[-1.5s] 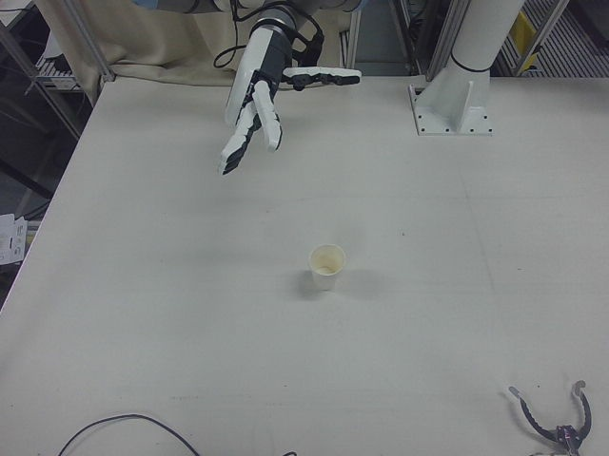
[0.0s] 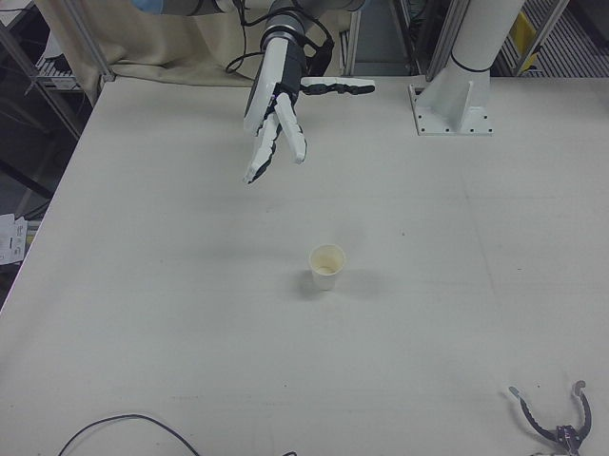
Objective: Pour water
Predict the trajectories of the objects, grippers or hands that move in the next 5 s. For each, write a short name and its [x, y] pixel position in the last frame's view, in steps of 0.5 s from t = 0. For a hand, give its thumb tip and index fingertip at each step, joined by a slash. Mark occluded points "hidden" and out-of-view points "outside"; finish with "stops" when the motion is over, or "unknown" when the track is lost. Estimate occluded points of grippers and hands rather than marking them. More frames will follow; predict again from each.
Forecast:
left robot hand: [374, 86]/[300, 162] [376, 83]/[304, 158] [379, 79]/[307, 155] [380, 78]/[310, 155] [380, 80]/[310, 158] [375, 105]/[306, 183] [369, 132]/[301, 210] [365, 161]/[301, 238] [361, 193]/[307, 266] [357, 225]/[314, 295] [353, 229]/[309, 295]

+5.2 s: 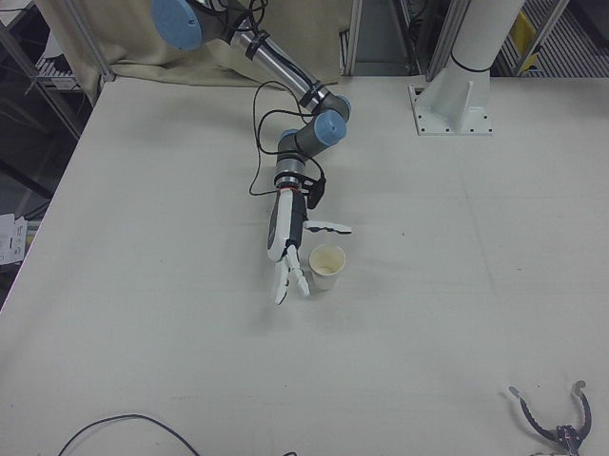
white paper cup: [326, 266] [326, 266] [327, 266] [330, 265] [335, 263] [347, 254] [352, 246] [382, 219] [444, 169] [506, 118] [517, 108]
beige mug: hidden hidden hidden hidden hidden hidden hidden [570, 236] [533, 214] [496, 193] [510, 190]
left robot hand: [351, 231]/[306, 294] [349, 235]/[307, 298] [355, 239]/[315, 301] [358, 246]/[329, 292] [360, 251]/[342, 281] [372, 246]/[352, 274] [379, 239]/[358, 265] [408, 212]/[393, 235] [465, 160]/[464, 181] [521, 108]/[535, 127] [529, 97]/[547, 119]
right robot hand: outside outside outside outside outside outside outside [553, 219]/[560, 254] [516, 198]/[520, 231] [479, 177]/[480, 207] [491, 174]/[494, 205]

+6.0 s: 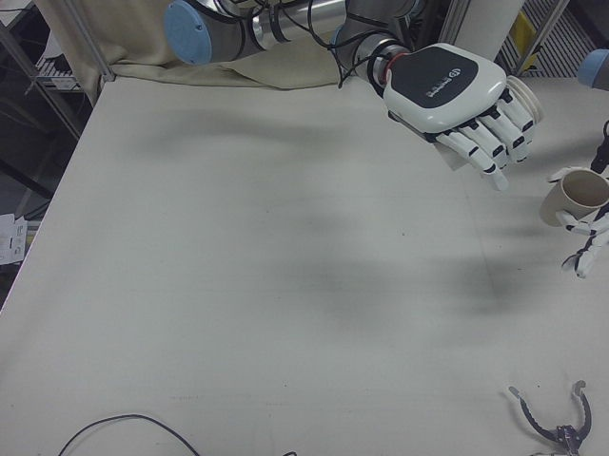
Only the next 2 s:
white paper cup: [503, 114] [444, 164] [407, 192] [384, 207] [385, 207]
left robot hand: [513, 106]/[530, 136] [462, 162]/[461, 188] [432, 192]/[421, 214] [415, 205]/[398, 226] [414, 205]/[398, 225]

